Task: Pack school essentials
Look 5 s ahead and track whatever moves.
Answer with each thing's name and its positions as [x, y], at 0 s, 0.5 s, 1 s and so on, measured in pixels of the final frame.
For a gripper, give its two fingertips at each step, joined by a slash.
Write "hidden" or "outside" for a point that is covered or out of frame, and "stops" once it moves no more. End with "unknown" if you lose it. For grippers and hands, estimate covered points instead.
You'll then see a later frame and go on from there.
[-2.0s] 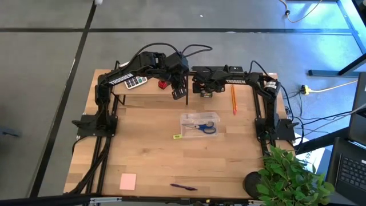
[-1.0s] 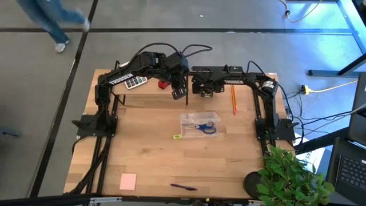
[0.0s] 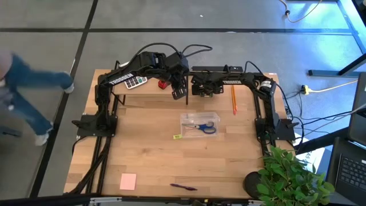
yellow battery pack: [206, 90] [206, 90] [206, 90] [206, 90] [206, 90] [207, 89] [208, 89] [210, 88] [211, 86] [211, 81] [208, 76]
robot's right gripper: [200, 92]/[212, 92] [201, 92]/[211, 92] [201, 93]/[211, 91] [201, 93]/[211, 91] [202, 93]/[212, 91] [203, 94]/[213, 92] [205, 94]/[215, 91] [203, 94]/[213, 91] [206, 92]/[216, 88] [208, 82]/[218, 78] [210, 80]/[218, 73]

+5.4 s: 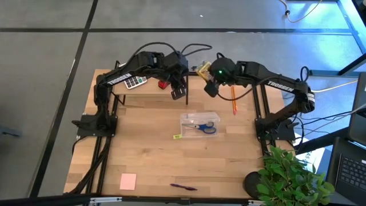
yellow battery pack: [206, 72] [202, 94] [200, 115] [199, 129] [199, 134] [200, 133] [201, 131] [201, 127] [200, 127] [197, 125] [197, 123]
robot's left gripper: [183, 81]/[184, 84] [176, 84]/[177, 88] [178, 100]/[178, 104] [180, 113]/[179, 118] [179, 117]/[178, 122] [179, 117]/[178, 122] [179, 117]/[179, 122] [179, 117]/[178, 122] [179, 117]/[178, 122] [179, 119]/[178, 124] [179, 122]/[178, 126]
robot's right gripper: [207, 82]/[214, 72] [207, 105]/[210, 92] [208, 129]/[208, 114] [209, 140]/[208, 126] [207, 150]/[205, 137] [209, 143]/[208, 131] [209, 137]/[208, 126] [209, 133]/[208, 122] [209, 133]/[207, 122] [205, 130]/[204, 119] [205, 129]/[204, 117]

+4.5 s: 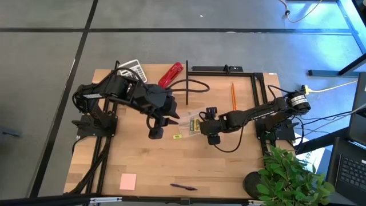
robot's left gripper: [179, 119]/[178, 124] [179, 122]/[178, 126] [179, 122]/[178, 126] [180, 115]/[180, 119] [180, 111]/[180, 115] stops

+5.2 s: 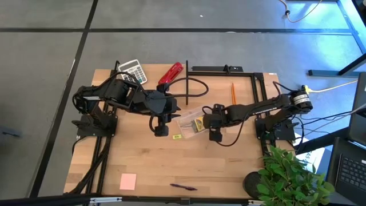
robot's left gripper: [180, 111]/[180, 115] [180, 111]/[180, 115] [180, 111]/[180, 115] [180, 111]/[180, 115] [180, 111]/[180, 115] [180, 111]/[180, 115] [159, 140]/[159, 144] [142, 163]/[142, 167] [128, 178]/[128, 183] [126, 186]/[126, 191] [127, 185]/[128, 189]
robot's right gripper: [210, 130]/[212, 117] [205, 139]/[202, 125] [204, 140]/[202, 126] [206, 144]/[203, 130] [205, 146]/[202, 133] [205, 143]/[202, 127] [204, 141]/[200, 125] [204, 142]/[198, 126] [207, 147]/[199, 131] stops

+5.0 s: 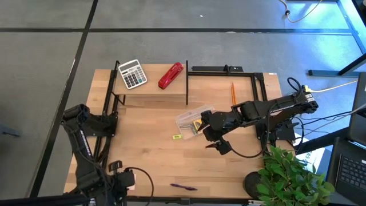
robot's left gripper: [127, 185]/[128, 189] [127, 186]/[127, 191] [127, 181]/[130, 195] [127, 176]/[131, 193] [131, 174]/[132, 191] stops

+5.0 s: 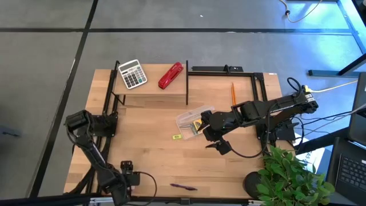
robot's left gripper: [132, 174]/[131, 190] [133, 174]/[131, 190] [134, 174]/[133, 188] [135, 173]/[135, 187] [134, 174]/[135, 187] [138, 172]/[139, 185] [145, 166]/[148, 179] [162, 150]/[165, 162] [176, 133]/[180, 146] [188, 132]/[191, 145] [190, 124]/[194, 136]
robot's right gripper: [206, 147]/[198, 132] [206, 147]/[198, 132] [206, 147]/[198, 132] [206, 147]/[198, 132] [206, 147]/[198, 132] [206, 147]/[198, 132] [206, 147]/[198, 132] [203, 147]/[195, 131] [206, 137]/[203, 120] [214, 137]/[212, 121] [214, 137]/[212, 121]

